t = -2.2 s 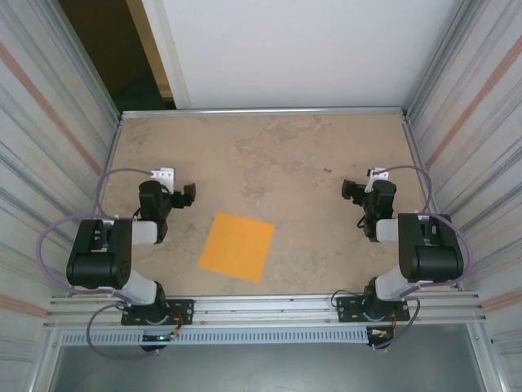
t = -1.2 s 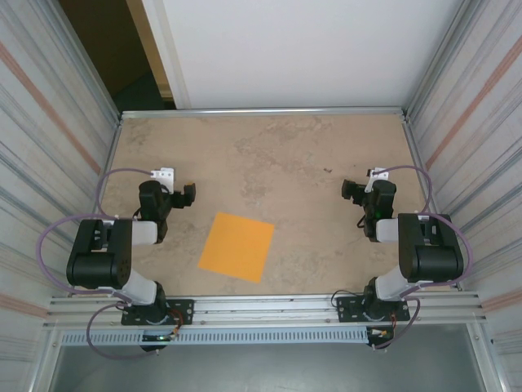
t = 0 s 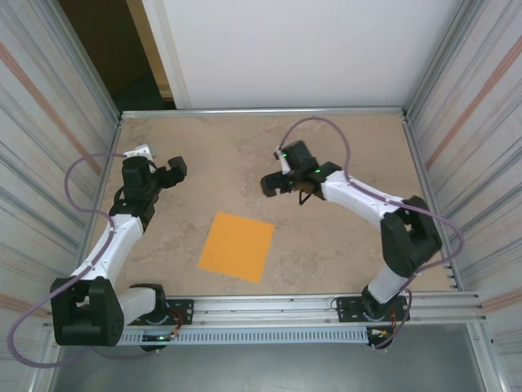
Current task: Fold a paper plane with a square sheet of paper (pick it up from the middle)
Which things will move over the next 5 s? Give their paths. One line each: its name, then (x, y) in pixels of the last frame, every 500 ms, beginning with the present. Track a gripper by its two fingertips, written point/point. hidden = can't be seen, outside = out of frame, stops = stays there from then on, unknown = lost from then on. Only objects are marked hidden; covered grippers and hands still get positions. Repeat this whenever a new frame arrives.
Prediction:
orange square paper sheet: (237, 247) (237, 247) (241, 237) (260, 215) (281, 195) (281, 200) (281, 204) (280, 205) (279, 206) (276, 205) (273, 205)
robot's left gripper: (153, 170)/(179, 161) (154, 174)/(180, 165) (156, 175)/(181, 165) (169, 176)/(191, 167) (227, 183)/(242, 175) (249, 194)/(261, 185) (252, 193)/(264, 185) (260, 203)/(273, 196) stops
robot's right gripper: (267, 185)/(293, 176) (236, 223)/(257, 206) (244, 223)/(265, 207) (284, 189)/(308, 185) (295, 178)/(313, 182) (290, 182)/(305, 186) (292, 197)/(306, 206) (297, 192)/(308, 198) (294, 199)/(304, 204) (291, 198)/(300, 203) (283, 199)/(292, 203)

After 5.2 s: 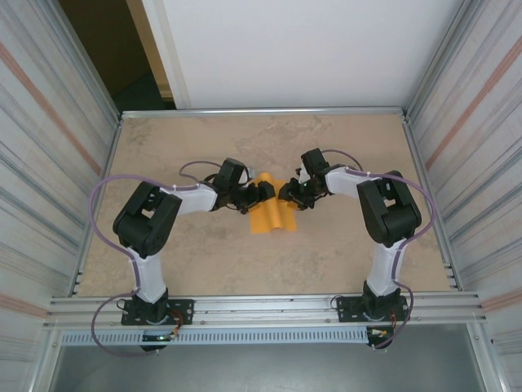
orange square paper sheet: (272, 204) (270, 205) (266, 204) (261, 187) (265, 168) (268, 171) (268, 174) (278, 170) (305, 163) (294, 179) (284, 194)
robot's left gripper: (260, 206)/(275, 197) (259, 207)/(273, 199) (258, 207)/(267, 203) (253, 190)/(258, 186) (260, 167)/(262, 164) (260, 172)/(263, 168) (258, 176)/(261, 172) (247, 177)/(256, 167) (225, 172)/(238, 159) (232, 190)/(246, 178) (250, 206)/(264, 199)
robot's right gripper: (279, 200)/(287, 204) (277, 200)/(284, 205) (277, 200)/(284, 205) (293, 175)/(304, 187) (279, 163)/(289, 175) (273, 164)/(279, 174) (280, 169)/(282, 171) (291, 167)/(291, 167) (307, 152)/(307, 152) (271, 189)/(271, 189) (282, 197)/(282, 197)

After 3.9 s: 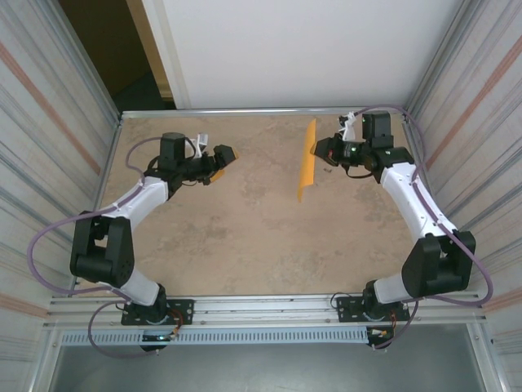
orange square paper sheet: (308, 160) (297, 176) (286, 191) (275, 207) stops
robot's left gripper: (224, 170)/(238, 158) (231, 185)/(244, 173) (246, 204)/(260, 196) (258, 207)/(272, 203) (263, 207)/(274, 204) (261, 208)/(269, 207) (261, 210)/(270, 209) (260, 212)/(271, 212) stops
robot's right gripper: (311, 151)/(311, 151) (271, 186)/(271, 186) (281, 196)/(281, 196) (284, 202)/(285, 202) (286, 202)/(286, 202) (289, 198)/(295, 203) (302, 197)/(309, 202) (304, 197)/(310, 203) (304, 196)/(310, 202) (297, 200)/(303, 205) (286, 206)/(288, 207)

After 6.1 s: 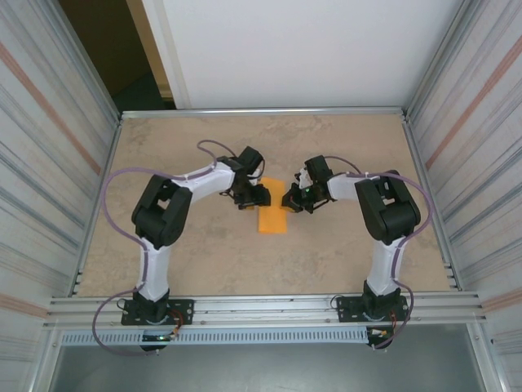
robot's left gripper: (254, 207)/(266, 205) (269, 188)/(273, 187) (275, 205)/(276, 204) (275, 209)/(276, 209) (271, 209)/(272, 208) (253, 210)/(254, 209) (267, 200)/(268, 199) (259, 202)/(260, 202) (258, 195)/(260, 195) (260, 195)/(261, 195) (253, 189)/(254, 189)

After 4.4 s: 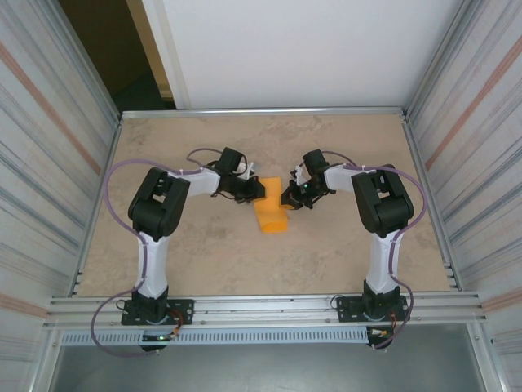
robot's left gripper: (265, 197)/(266, 197) (249, 191)/(250, 190) (265, 191)/(267, 190) (249, 182)/(250, 182) (265, 185)/(266, 185) (247, 180)/(248, 179) (270, 204)/(272, 204) (267, 218)/(268, 217) (254, 221)/(255, 221) (270, 209)/(271, 209) (251, 214)/(253, 213)

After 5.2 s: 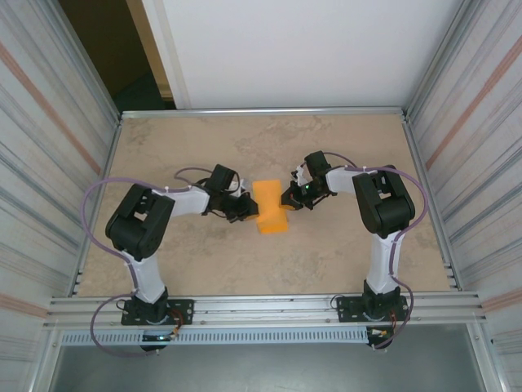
orange square paper sheet: (270, 207) (270, 207) (270, 207) (270, 207) (259, 211) (257, 212) (257, 212) (258, 212) (259, 209) (262, 207) (261, 205)
robot's left gripper: (258, 215)/(260, 214) (264, 225)/(265, 225) (262, 222)/(263, 221) (266, 231)/(267, 230) (255, 232)/(256, 231) (255, 225)/(257, 224) (252, 229)/(254, 228) (253, 229)/(255, 229) (246, 241)/(249, 240) (253, 209)/(259, 207) (251, 208)/(257, 205)
robot's right gripper: (282, 208)/(282, 209) (282, 208)/(282, 209) (282, 208)/(282, 208) (282, 208)/(282, 208) (282, 208)/(282, 208) (282, 212)/(282, 212) (266, 213)/(266, 213) (266, 213)/(266, 213) (268, 211)/(268, 211) (278, 194)/(285, 197) (282, 211)/(290, 216)

